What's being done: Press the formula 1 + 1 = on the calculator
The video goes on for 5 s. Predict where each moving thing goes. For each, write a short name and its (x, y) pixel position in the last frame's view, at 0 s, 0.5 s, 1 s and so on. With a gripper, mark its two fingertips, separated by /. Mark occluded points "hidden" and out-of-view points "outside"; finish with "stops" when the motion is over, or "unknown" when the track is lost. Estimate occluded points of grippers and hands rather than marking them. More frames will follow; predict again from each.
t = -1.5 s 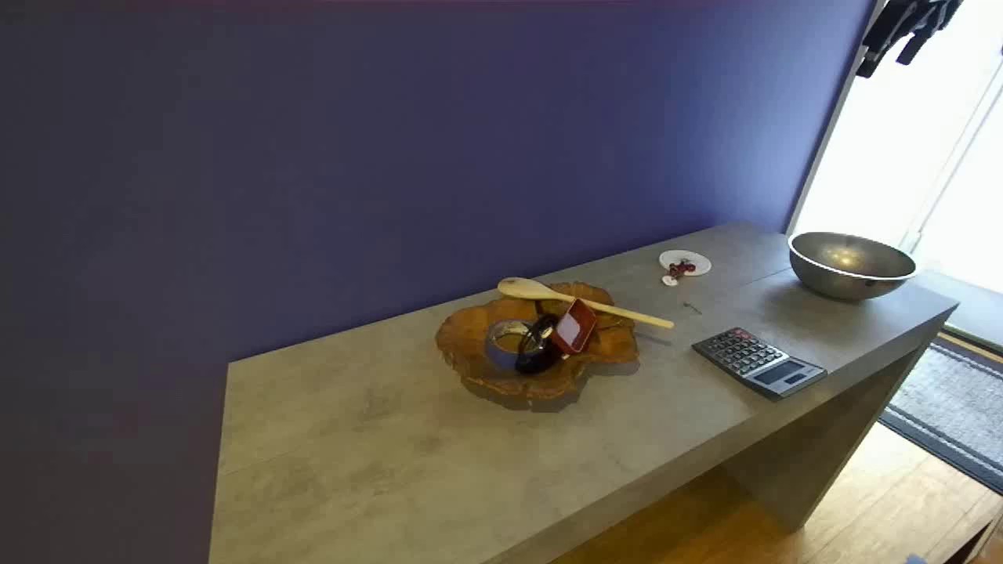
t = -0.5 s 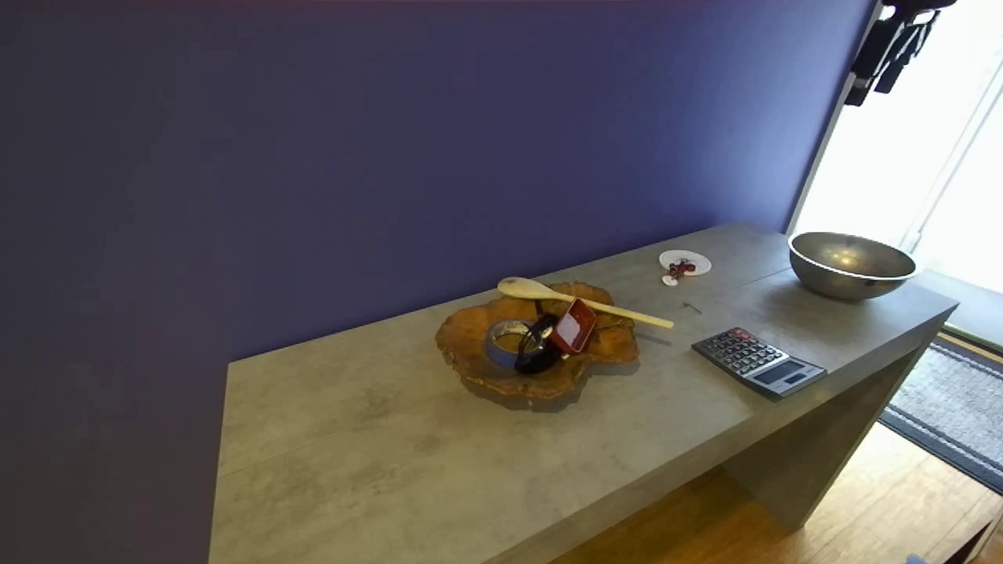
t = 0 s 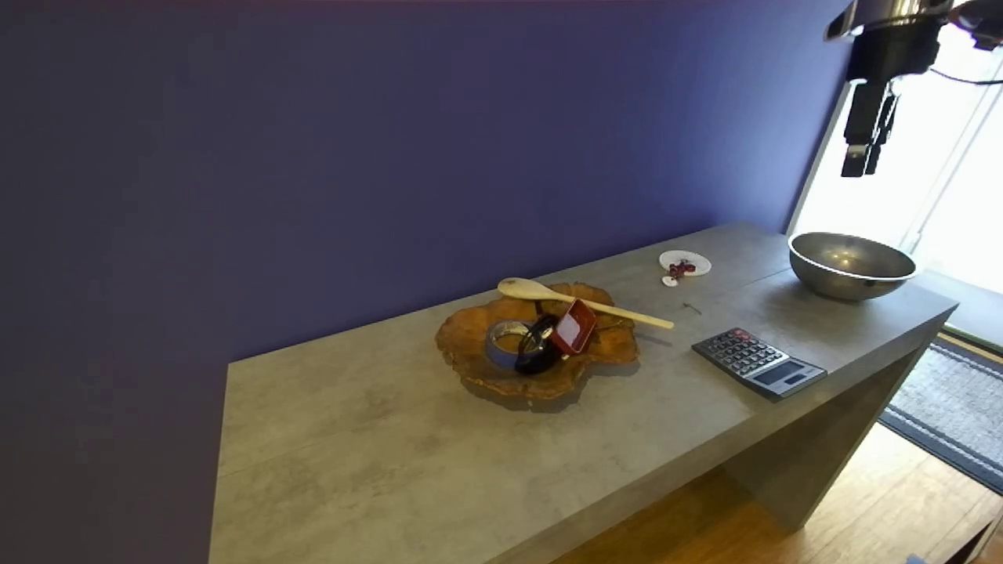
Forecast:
gripper: (865, 173)/(852, 175) (838, 247)/(822, 254) (820, 260)/(804, 268) (787, 293)/(778, 302) (763, 320)/(760, 323) (757, 330)/(757, 330) (751, 334)/(751, 334) stops

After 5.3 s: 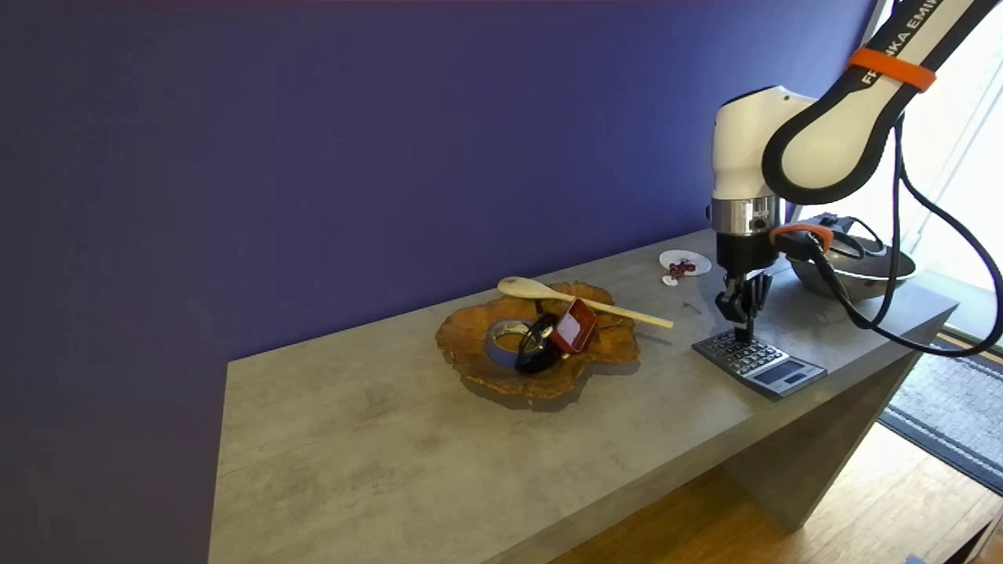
gripper: (744, 339)/(744, 340) (743, 340)/(743, 340) (743, 340)/(743, 340) (743, 340)/(743, 340) (743, 339)/(743, 340) (741, 331)/(740, 331) (742, 327)/(742, 327) (742, 337)/(742, 338) (736, 338)/(736, 339) (722, 341)/(722, 341) (716, 343)/(716, 344)

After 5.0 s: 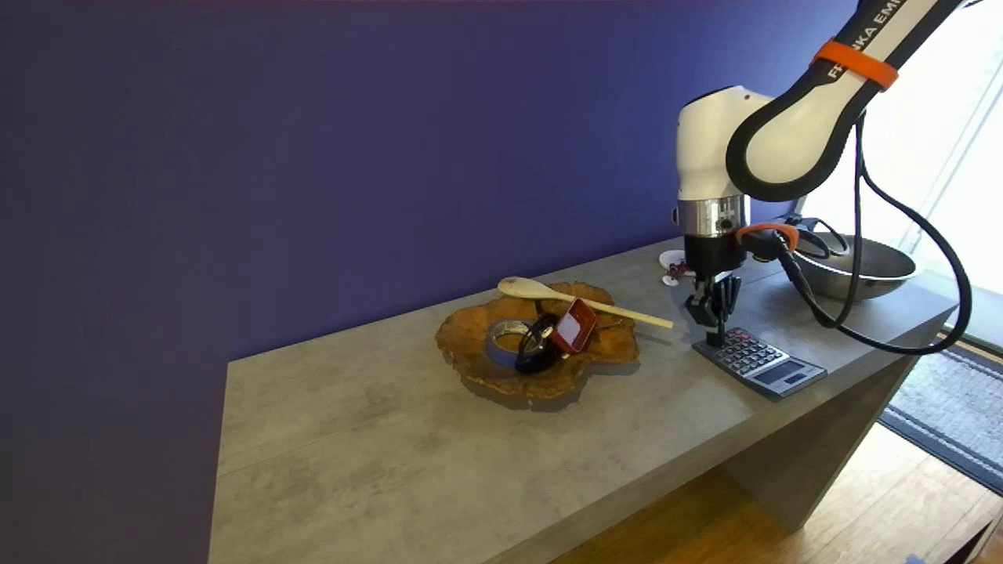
gripper: (716, 343)/(716, 344) (715, 346)/(715, 346) (715, 347)/(715, 347) (715, 346)/(714, 347) (715, 346)/(714, 347) (715, 344)/(715, 344) (723, 334)/(723, 334) (745, 336)/(744, 336) (754, 342)/(754, 342) stops

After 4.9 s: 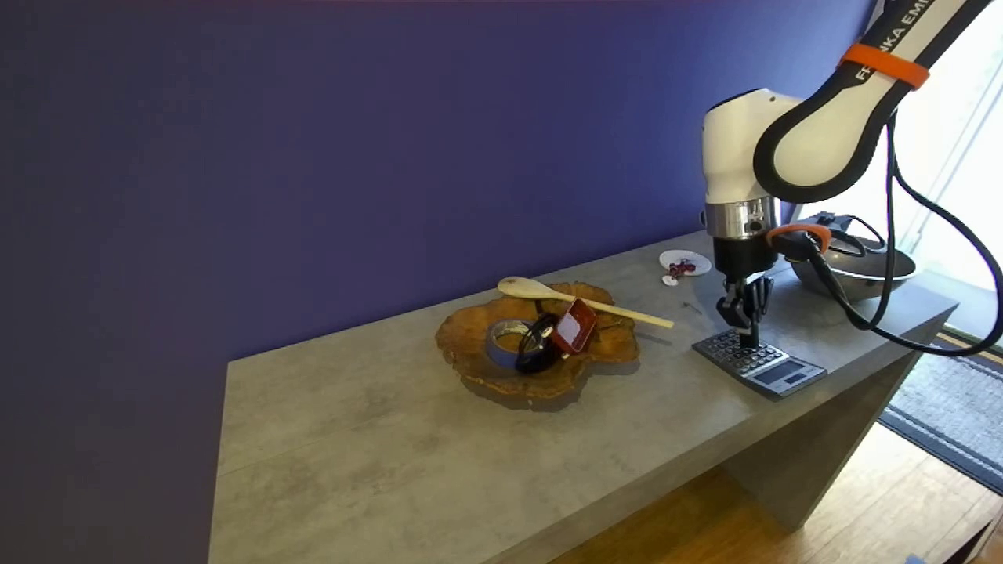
gripper: (749, 345)/(749, 345) (747, 346)/(747, 346) (746, 346)/(746, 346) (746, 347)/(745, 347) (745, 347)/(745, 347) (744, 342)/(744, 342) (742, 328)/(742, 328) (742, 326)/(741, 326) (734, 331)/(734, 331) (724, 338)/(724, 338) (724, 340)/(723, 340)

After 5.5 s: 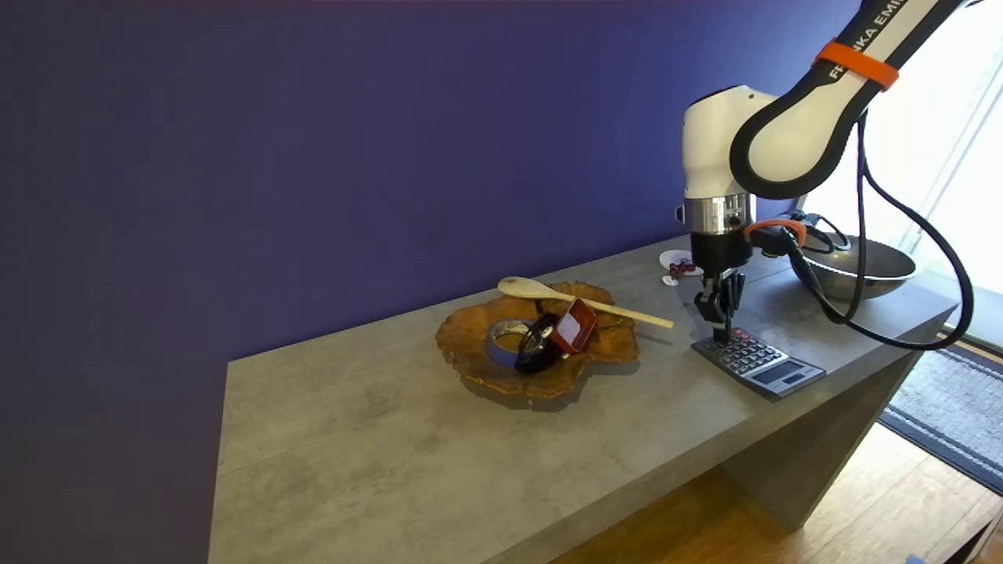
gripper: (723, 340)/(723, 340) (723, 342)/(723, 342) (723, 342)/(723, 342) (722, 342)/(722, 342) (722, 342)/(722, 342) (722, 341)/(722, 342) (722, 341)/(722, 341) (722, 334)/(722, 334) (733, 319)/(722, 327) (760, 304)/(735, 319) (782, 290)/(754, 305)

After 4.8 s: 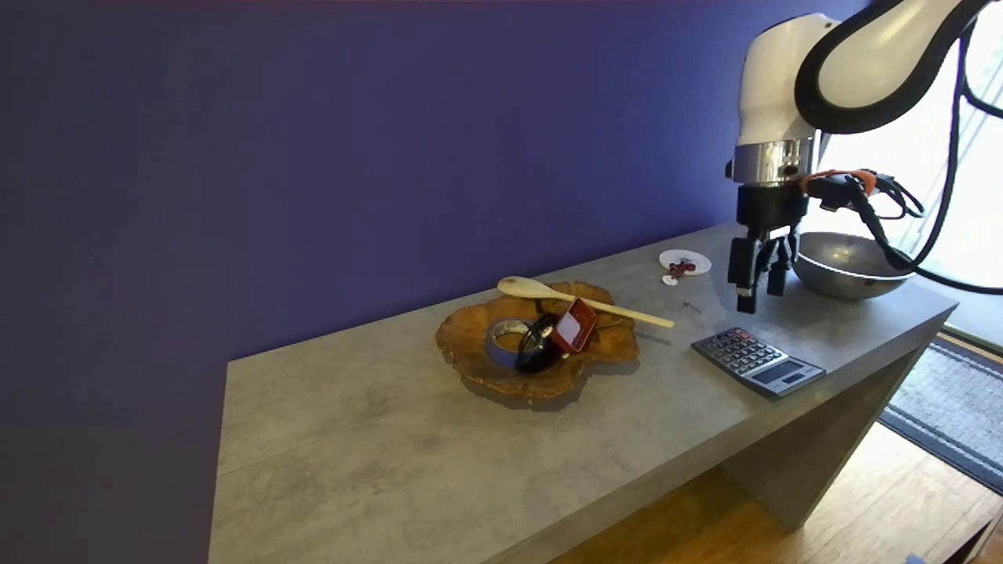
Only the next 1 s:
gripper: (775, 296)/(747, 311) (792, 280)/(764, 295) (802, 268)/(774, 283)

